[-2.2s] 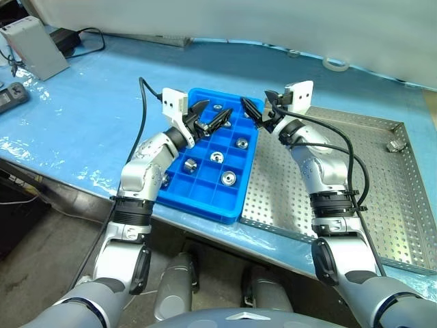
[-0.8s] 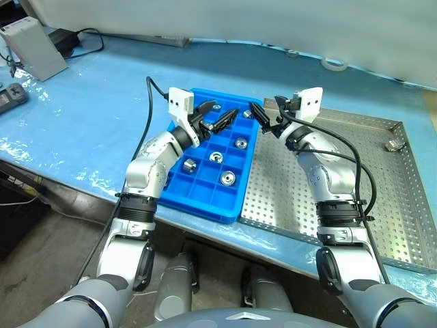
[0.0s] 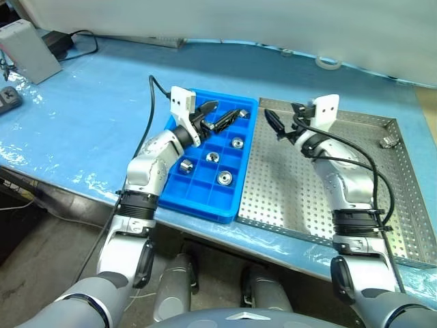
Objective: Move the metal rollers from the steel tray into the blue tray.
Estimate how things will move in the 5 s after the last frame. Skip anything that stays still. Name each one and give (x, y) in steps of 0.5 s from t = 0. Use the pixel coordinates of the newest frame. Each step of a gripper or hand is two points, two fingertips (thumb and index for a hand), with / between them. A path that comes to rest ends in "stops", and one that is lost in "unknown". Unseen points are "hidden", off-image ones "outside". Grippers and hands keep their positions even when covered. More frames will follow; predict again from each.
metal roller: (389, 141) hidden hidden hidden hidden hidden hidden (315, 164) stops
right gripper: (265, 109)/(292, 103) (313, 106)/(338, 102) (352, 123)/(376, 119) (365, 133)/(389, 129) (363, 132)/(388, 128) (360, 133)/(385, 129) (357, 134)/(382, 130) (353, 134)/(377, 130) (339, 139)/(364, 134) (312, 152)/(338, 143) (294, 163)/(311, 157)
human hand: outside outside outside outside outside outside (405, 124)/(390, 109) (383, 106)/(372, 90) outside outside outside

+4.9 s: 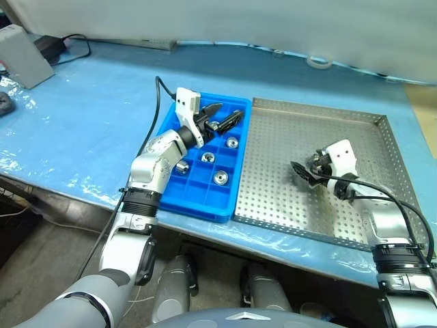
metal roller: (315, 161) (312, 164) (296, 150) (233, 153) (206, 172) (204, 186) (200, 189) (197, 189) (192, 190) stops
left gripper: (223, 104)/(244, 112) (222, 106)/(244, 114) (196, 112)/(216, 123) (160, 120)/(182, 132) (150, 131)/(172, 144) (153, 135)/(174, 148) (168, 126)/(189, 137) (203, 113)/(221, 126) (221, 113)/(238, 130) (217, 110)/(235, 127) (213, 108)/(231, 124)
right gripper: (291, 162)/(317, 150) (295, 163)/(311, 158) (279, 149)/(295, 143) (219, 156)/(231, 146) (195, 179)/(199, 167) (191, 193)/(194, 176) (215, 167)/(225, 151) (261, 134)/(282, 126) (269, 141)/(292, 135) (268, 134)/(291, 129) (267, 126)/(290, 122)

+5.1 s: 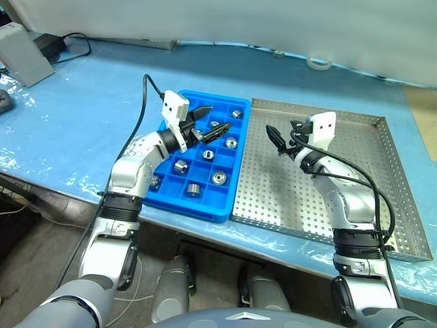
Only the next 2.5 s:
left gripper: (212, 107)/(231, 124) (195, 106)/(217, 117) (170, 111)/(195, 116) (162, 117)/(189, 120) (164, 117)/(191, 119) (167, 114)/(193, 117)
right gripper: (266, 125)/(290, 121) (277, 129)/(301, 129) (293, 133)/(318, 136) (296, 134)/(322, 137) (294, 133)/(319, 135) (295, 130)/(320, 132)

